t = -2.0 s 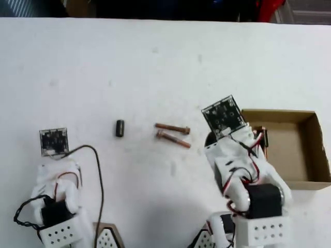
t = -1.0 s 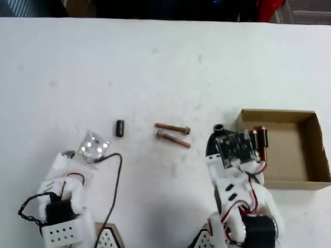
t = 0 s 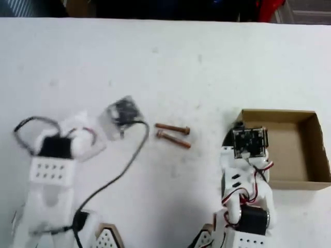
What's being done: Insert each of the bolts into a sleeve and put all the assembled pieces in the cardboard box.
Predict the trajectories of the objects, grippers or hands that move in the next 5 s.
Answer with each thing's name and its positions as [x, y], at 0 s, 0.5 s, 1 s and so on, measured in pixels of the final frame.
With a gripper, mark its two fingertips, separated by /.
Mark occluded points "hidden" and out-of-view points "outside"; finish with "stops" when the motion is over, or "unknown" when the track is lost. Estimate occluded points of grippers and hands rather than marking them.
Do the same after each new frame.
copper bolt: [173, 129] [173, 129] [173, 129] [173, 129] hidden hidden hidden hidden [140, 99] [121, 109] [110, 106]
black sleeve: [238, 128] [255, 127] [254, 128] [254, 128] [252, 127] [250, 127] [247, 127] [224, 126] [195, 126] [171, 128] [162, 127]
left gripper: [85, 132]/[91, 137] [138, 128]/[142, 140] [160, 122]/[159, 135] [170, 123]/[169, 134] [172, 124]/[171, 134] [173, 125]/[172, 133] [174, 127]/[173, 132] [157, 109]/[161, 113] [138, 94]/[145, 97] [119, 102]/[126, 104] [107, 100]/[115, 101]
right gripper: [233, 130]/[244, 130] [248, 129]/[260, 130] [247, 129]/[259, 131] [247, 129]/[259, 131] [245, 129]/[257, 130] [243, 129]/[255, 130] [241, 128]/[252, 129] [218, 128]/[229, 126] [190, 129]/[200, 124] [165, 131]/[176, 124] [156, 130]/[167, 123]

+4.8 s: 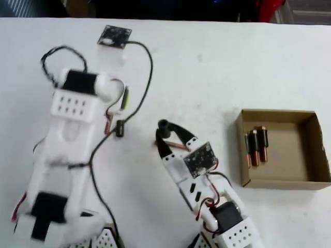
copper bolt: [111, 118] [110, 89] [120, 87] [133, 86] [145, 92] [144, 97] [142, 102] [145, 100] [146, 106] [147, 112] [148, 118]
black sleeve: [164, 128] [158, 126] [150, 131] stops
left gripper: [109, 109]/[116, 111] [105, 86]/[113, 87] [115, 84]/[126, 86] [128, 83]/[139, 85] [140, 90]/[152, 91] [139, 94]/[150, 96] [138, 99]/[149, 101] [141, 97]/[152, 99] [141, 104]/[153, 106] [142, 110]/[153, 112] [143, 115]/[156, 119]
right gripper: [158, 131]/[169, 124] [152, 128]/[163, 122] [144, 134]/[155, 127] stops

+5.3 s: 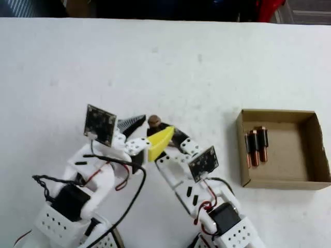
copper bolt: [155, 124] [154, 125] [178, 116] [214, 112] [253, 102] hidden hidden hidden hidden [276, 147] [276, 147]
black sleeve: [155, 130] [156, 129] [179, 121] [215, 115] [254, 100] hidden hidden hidden hidden hidden [276, 141]
left gripper: [145, 116]/[173, 127] [132, 107]/[162, 116] [87, 109]/[110, 110] [63, 117]/[74, 117] [63, 129]/[67, 130] [69, 137]/[72, 138] [71, 140]/[75, 141] [71, 141]/[75, 142] [76, 146]/[79, 147] [77, 150]/[81, 150] [78, 152]/[81, 152]
right gripper: [149, 131]/[161, 125] [149, 131]/[161, 125] [173, 122]/[185, 117] [208, 113]/[221, 110] [247, 99]/[260, 98] [266, 109]/[278, 110] [274, 131]/[285, 132] [274, 141]/[284, 141] [269, 142]/[282, 139] [266, 127]/[280, 124] [211, 128]/[225, 124]

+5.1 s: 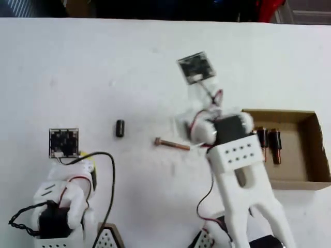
black sleeve: [120, 128] [120, 128] [120, 128] [120, 128] [120, 128] [120, 128] [121, 129] [125, 132] [133, 136] [160, 119] [193, 132]
left gripper: [78, 152]/[81, 152] [70, 157]/[74, 157] [57, 162]/[61, 161] [44, 168]/[48, 166] stops
right gripper: [198, 129]/[212, 125] [154, 131]/[167, 126] [135, 131]/[148, 127] [116, 130]/[130, 127] [116, 131]/[130, 128] [116, 131]/[129, 128] [117, 132]/[128, 128] [121, 134]/[130, 131] [128, 138]/[137, 134] [155, 122]/[164, 116] [189, 135]/[197, 128]

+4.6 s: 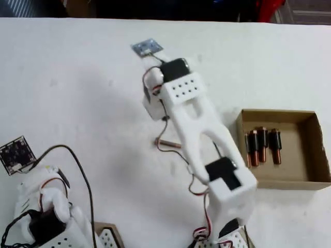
black sleeve: [166, 115] [199, 136] hidden hidden hidden hidden [207, 145] [207, 145] [207, 145] [207, 145] hidden
left gripper: [44, 168]/[48, 166] [44, 168]/[48, 166] [44, 168]/[48, 166] [44, 168]/[48, 166] [44, 168]/[48, 166] [44, 168]/[48, 166] [44, 168]/[48, 166] [44, 168]/[48, 166] [44, 168]/[48, 166] [44, 168]/[48, 166] [53, 165]/[57, 163]
right gripper: [161, 117]/[171, 112] [195, 139]/[204, 132] [202, 143]/[209, 136] [205, 145]/[213, 138] [205, 145]/[213, 138] [205, 145]/[213, 138] [204, 147]/[212, 140] [204, 148]/[211, 141] [204, 148]/[212, 141] [208, 143]/[216, 136] [217, 141]/[225, 134]

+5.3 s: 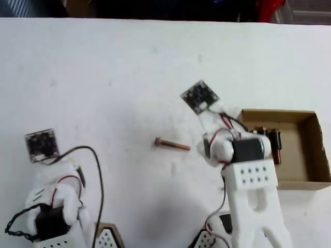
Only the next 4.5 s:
left gripper: [66, 160]/[70, 159] [70, 145]/[74, 145] [76, 142]/[80, 142] [81, 138]/[85, 138] [108, 135]/[113, 136] [130, 140]/[134, 144] [144, 148]/[147, 155] [151, 149]/[153, 157] [155, 148]/[157, 156] [151, 141]/[154, 149]
right gripper: [219, 152]/[227, 146] [208, 152]/[217, 147] [208, 152]/[217, 147] [208, 152]/[217, 148] [209, 151]/[218, 147] [208, 150]/[217, 146] [208, 150]/[217, 146] [212, 148]/[222, 145] [217, 145]/[227, 143] [229, 147]/[240, 146]

